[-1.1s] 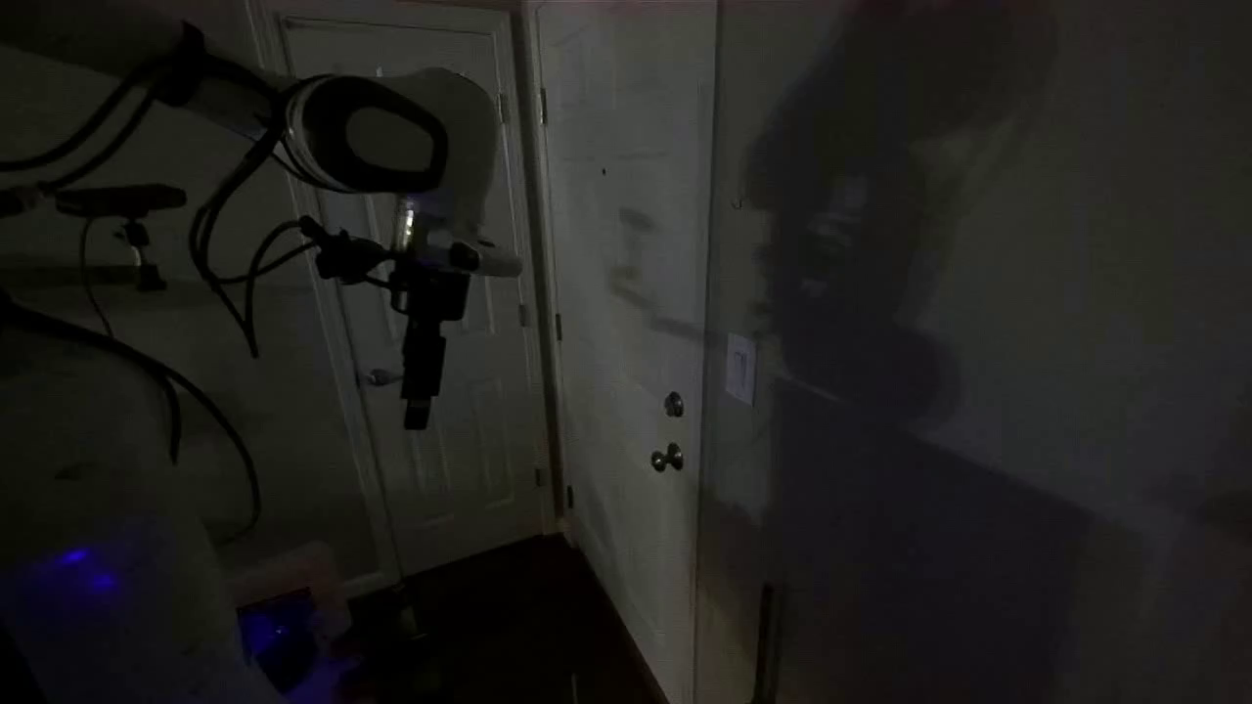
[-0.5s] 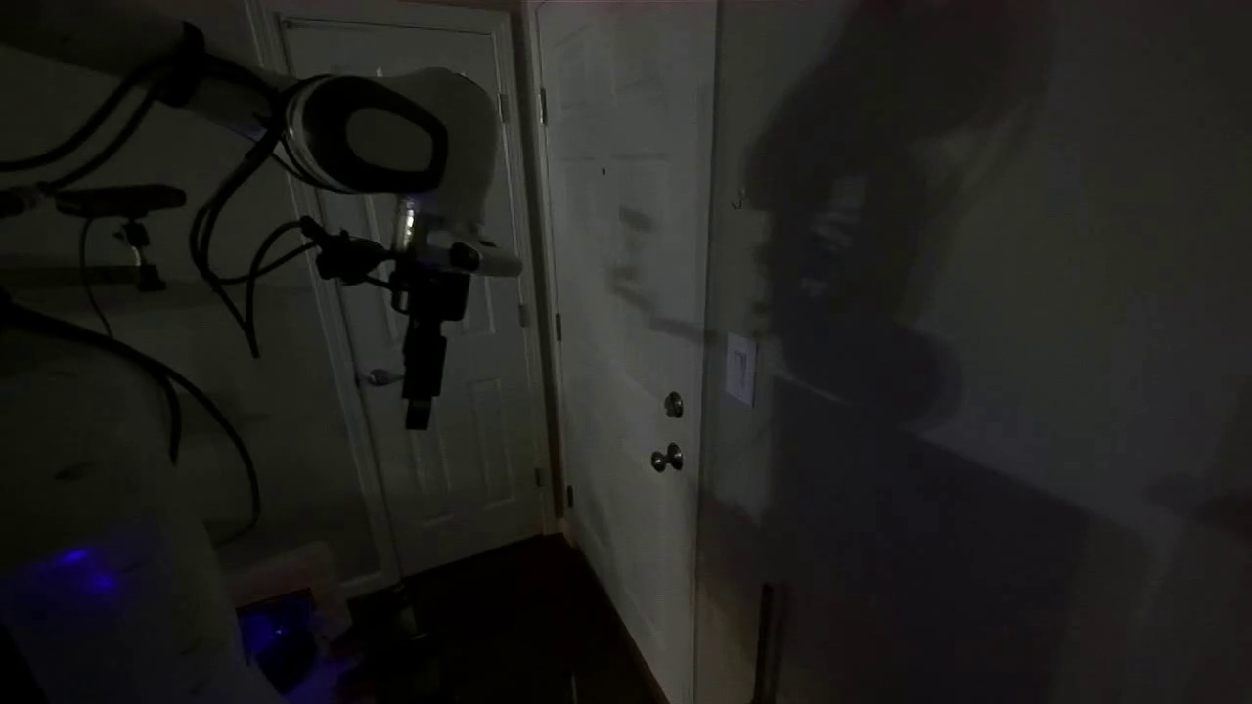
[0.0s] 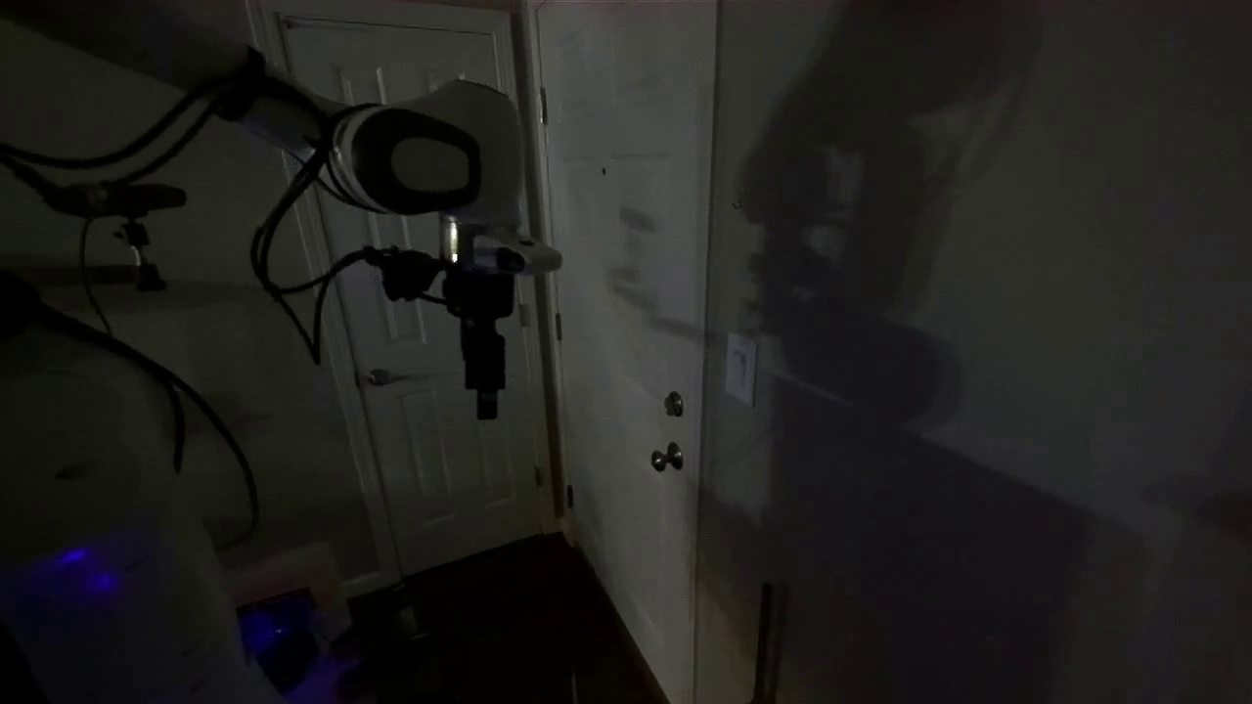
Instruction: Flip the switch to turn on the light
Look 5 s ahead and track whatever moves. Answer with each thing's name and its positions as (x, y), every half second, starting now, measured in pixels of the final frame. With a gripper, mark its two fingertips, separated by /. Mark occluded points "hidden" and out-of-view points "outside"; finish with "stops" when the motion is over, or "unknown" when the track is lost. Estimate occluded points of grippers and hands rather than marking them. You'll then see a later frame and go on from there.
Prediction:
gripper: (485, 418)/(474, 392) (561, 410)/(542, 386) (600, 400)/(580, 380) (602, 400)/(582, 379) (600, 399)/(582, 382) (601, 385)/(592, 379) (616, 376)/(615, 376) (644, 366)/(644, 366) (672, 362)/(672, 362) (696, 363)/(695, 363) (716, 366)/(716, 366)

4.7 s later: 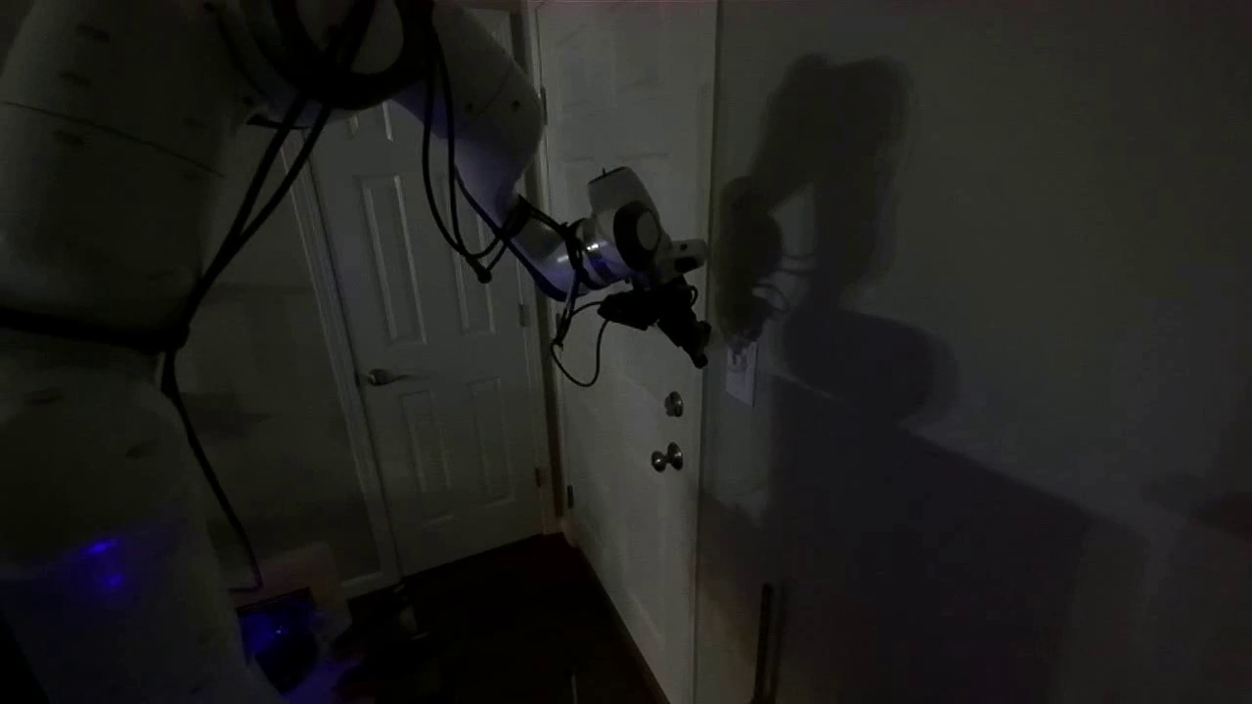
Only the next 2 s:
gripper: (703, 365)/(702, 365) (724, 366)/(723, 366) (737, 362)/(737, 362) (727, 368)/(726, 368) (684, 375)/(684, 375)

